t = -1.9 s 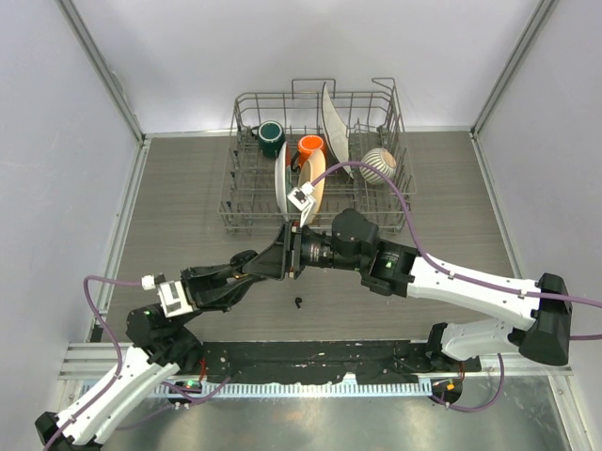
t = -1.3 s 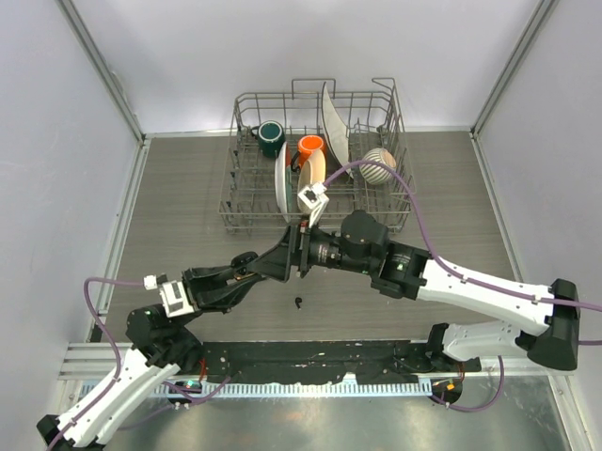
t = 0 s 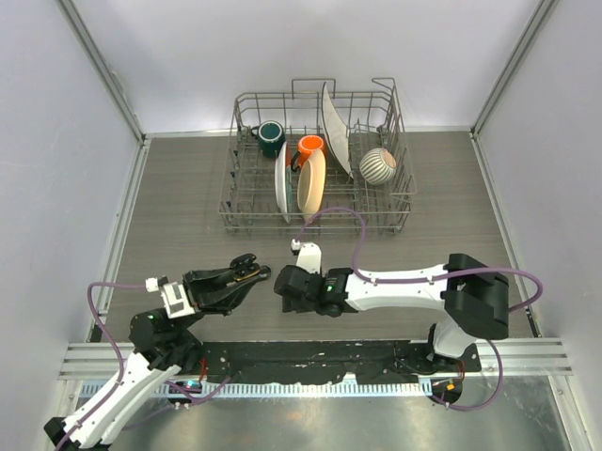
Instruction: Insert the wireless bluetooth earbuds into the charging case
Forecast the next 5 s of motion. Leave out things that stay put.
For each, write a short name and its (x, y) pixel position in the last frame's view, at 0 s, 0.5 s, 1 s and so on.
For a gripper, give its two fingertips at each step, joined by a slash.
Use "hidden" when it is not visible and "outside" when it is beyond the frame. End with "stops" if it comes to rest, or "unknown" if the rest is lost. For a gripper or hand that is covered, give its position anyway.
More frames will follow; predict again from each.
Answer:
robot's right gripper: (287, 301)/(305, 299) (292, 300)/(307, 298) (294, 298)/(306, 297) (294, 298)/(304, 297) (295, 299)/(304, 297) (293, 299)/(305, 298) (295, 300)/(304, 299) (297, 300)/(303, 299) (297, 296)/(303, 295) (302, 268)/(308, 268) (302, 249)/(307, 249)

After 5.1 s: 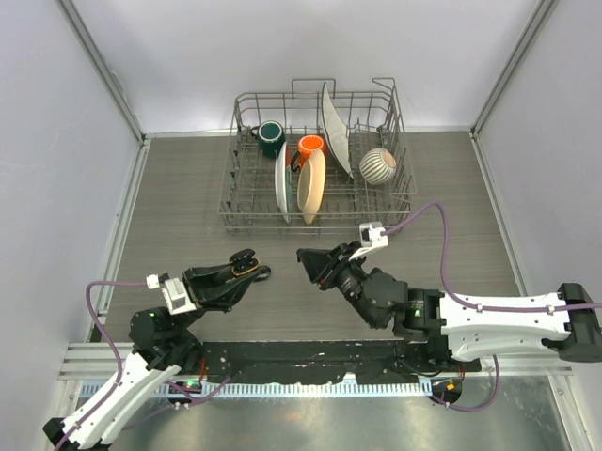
robot's right gripper: (300, 250)/(305, 249) (273, 261)/(278, 257) (258, 255)/(263, 251) (247, 259)/(253, 255) (241, 263)/(247, 259) (241, 261)/(247, 257) (239, 259)/(245, 255) (240, 258)/(247, 254) (241, 260)/(247, 256) (241, 262)/(247, 258) (235, 270)/(250, 259)

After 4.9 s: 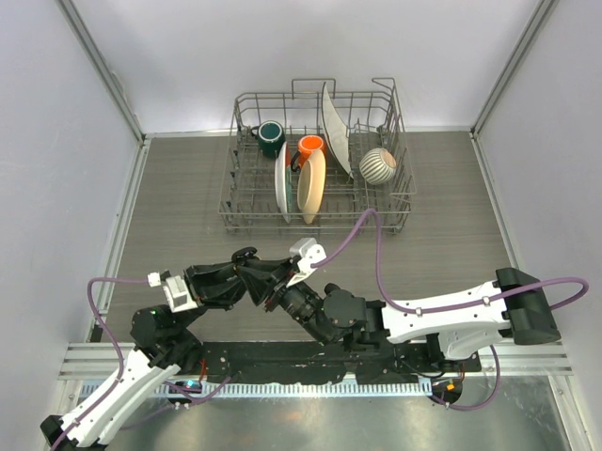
black charging case: (245, 260) (243, 261) (241, 262) (240, 262) (241, 263) (243, 264) (247, 267) (255, 271) (261, 276) (261, 275) (268, 268)
robot's left gripper: (253, 258)/(258, 268) (252, 258)/(257, 268) (250, 259)/(255, 269) (250, 259)/(254, 269) (249, 260)/(254, 270) (252, 261)/(256, 272) (254, 262)/(259, 272) (263, 271)/(266, 283) (270, 273)/(272, 285) (268, 271)/(271, 282) (270, 262)/(273, 271)
robot's right gripper: (239, 265)/(249, 258) (236, 269)/(254, 255) (254, 256)/(272, 243) (248, 261)/(248, 261) (237, 273)/(237, 273) (238, 268)/(238, 268) (272, 241)/(282, 236) (266, 233)/(282, 226) (255, 252)/(270, 244) (259, 262)/(269, 256) (311, 250)/(328, 250)

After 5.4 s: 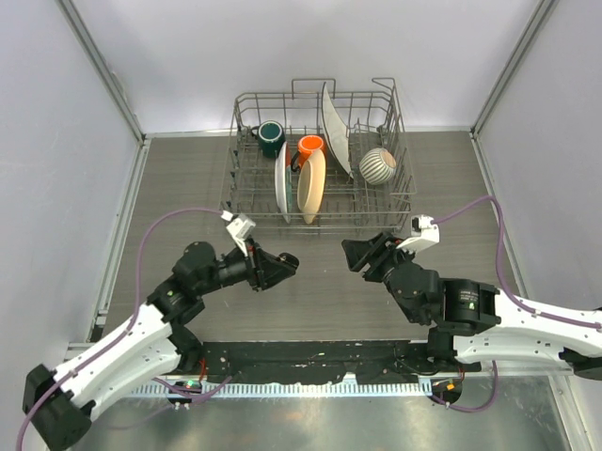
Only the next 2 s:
black charging case: (288, 261) (295, 270) (304, 282) (313, 288) (313, 288)
robot's left gripper: (290, 265)/(294, 269) (298, 272)/(304, 272) (304, 289)/(310, 288) (303, 289)/(315, 286) (290, 270)/(305, 269)
robot's right gripper: (344, 242)/(360, 246) (344, 247)/(360, 251) (345, 251)/(361, 254) (347, 250)/(363, 254) (357, 246)/(385, 253)

